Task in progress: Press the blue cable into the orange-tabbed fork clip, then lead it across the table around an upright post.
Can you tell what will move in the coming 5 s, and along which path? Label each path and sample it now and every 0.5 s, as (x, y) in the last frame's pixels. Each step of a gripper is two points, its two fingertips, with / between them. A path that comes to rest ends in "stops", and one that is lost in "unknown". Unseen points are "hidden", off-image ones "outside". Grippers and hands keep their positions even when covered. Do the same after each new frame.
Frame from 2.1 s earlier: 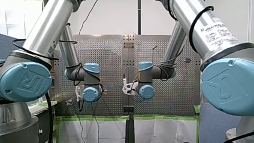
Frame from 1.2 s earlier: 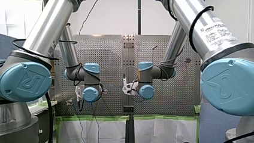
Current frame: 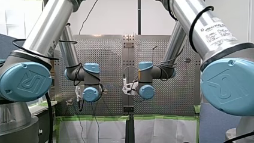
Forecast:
left gripper: (106, 90)/(105, 92) (106, 90)/(105, 92) (106, 90)/(105, 92) (106, 90)/(105, 92) (107, 91)/(105, 93) (107, 93)/(106, 95) (108, 96)/(107, 98) (108, 96)/(107, 99) (108, 96)/(107, 99) (110, 98)/(109, 101) (106, 98)/(105, 101)
right gripper: (142, 88)/(142, 90) (142, 88)/(142, 90) (142, 88)/(142, 90) (142, 88)/(142, 90) (142, 89)/(142, 91) (142, 91)/(142, 93) (143, 94)/(143, 96) (142, 97)/(142, 99) (141, 99)/(141, 101) (139, 94)/(139, 96) (137, 94)/(137, 96)

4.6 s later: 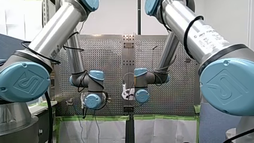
blue cable: (96, 119) (94, 118) (92, 118) (92, 119) (89, 119) (88, 118) (89, 118) stops
left gripper: (111, 98)/(109, 101) (105, 98)/(103, 100) (101, 98)/(100, 100) (99, 100)/(97, 103) (94, 103)/(92, 106) (91, 103)/(90, 106) (92, 101)/(91, 104) (94, 98)/(93, 101) (95, 97)/(94, 99) (92, 98)/(91, 100) (91, 98)/(89, 100)
right gripper: (138, 92)/(138, 94) (137, 95)/(137, 97) (136, 98)/(136, 100) (136, 98)/(136, 100) (135, 97)/(135, 99) (134, 97)/(134, 99) (135, 96)/(135, 98) (137, 96)/(137, 98) (138, 95)/(138, 97) stops

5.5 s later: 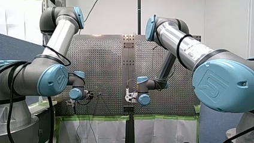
blue cable: (91, 116) (92, 116) (93, 116) (94, 117) (95, 117) (95, 117) (95, 118) (94, 118) (95, 117) stops
left gripper: (93, 95)/(92, 98) (96, 94)/(94, 97) (97, 94)/(96, 96) (99, 93)/(98, 96) (101, 95)/(99, 98) (101, 96)/(99, 99) (98, 98)/(97, 101) (96, 100)/(95, 102) (99, 99)/(97, 101) (104, 96)/(103, 98) (109, 95)/(107, 97)

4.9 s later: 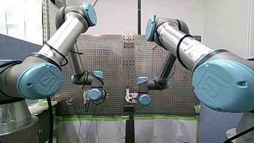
blue cable: (96, 116) (96, 116) (96, 116) (96, 116) (97, 113) (97, 108) (98, 103) (98, 97) (99, 91) (101, 87) (104, 85)
left gripper: (108, 94)/(107, 96) (109, 95)/(108, 97) (110, 94)/(109, 96) (110, 94)/(109, 96) (111, 91)/(110, 93) (113, 82)/(111, 84) (114, 74)/(112, 76) (114, 61)/(113, 63) (115, 48)/(113, 50) (117, 42)/(116, 44) (123, 46)/(121, 47)
right gripper: (140, 95)/(140, 97) (140, 95)/(140, 97) (140, 95)/(140, 97) (140, 95)/(140, 97) (140, 92)/(140, 94) (140, 83)/(140, 85) (139, 73)/(139, 75) (140, 59)/(140, 61) (141, 47)/(141, 48) (145, 35)/(145, 37) (150, 26)/(151, 28)

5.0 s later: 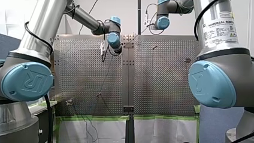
blue cable: (104, 85) (104, 87) (105, 87) (106, 85) (108, 83) (109, 79) (111, 76) (112, 75) (114, 77) (115, 81) (117, 84)
left gripper: (123, 46)/(121, 47) (128, 49)/(126, 51) (131, 50)/(129, 51) (135, 43)/(133, 45) (139, 36)/(138, 38) (144, 26)/(142, 28) (145, 19)/(144, 21) (148, 19)/(147, 22) (149, 29)/(148, 32) (148, 38)/(147, 40) (147, 45)/(146, 47)
right gripper: (150, 26)/(151, 28) (153, 29)/(154, 31) (157, 30)/(157, 32) (160, 33)/(161, 35) (164, 35)/(165, 37) (166, 37)/(167, 38) (167, 39)/(168, 41) (169, 40)/(170, 42) (171, 41)/(172, 43) (171, 41)/(172, 43) (171, 45)/(171, 47)

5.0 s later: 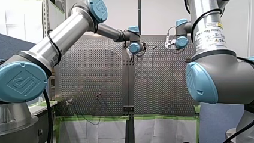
blue cable: (117, 84) (117, 87) (117, 87) (117, 86) (118, 85) (119, 84) (121, 83) (123, 80) (126, 78) (128, 77) (128, 77)
left gripper: (147, 45)/(146, 47) (146, 49)/(145, 51) (146, 49)/(145, 51) (146, 47)/(145, 50) (146, 48)/(145, 50) (146, 48)/(145, 51) (145, 50)/(144, 52) stops
right gripper: (171, 45)/(171, 47) (167, 52)/(168, 54) (169, 56)/(169, 58) (170, 59)/(171, 61) (170, 63)/(171, 65) (171, 70)/(171, 72) (172, 80)/(173, 82) (175, 89)/(176, 91) (179, 97)/(180, 99) (182, 101)/(182, 103) (182, 102)/(183, 104)

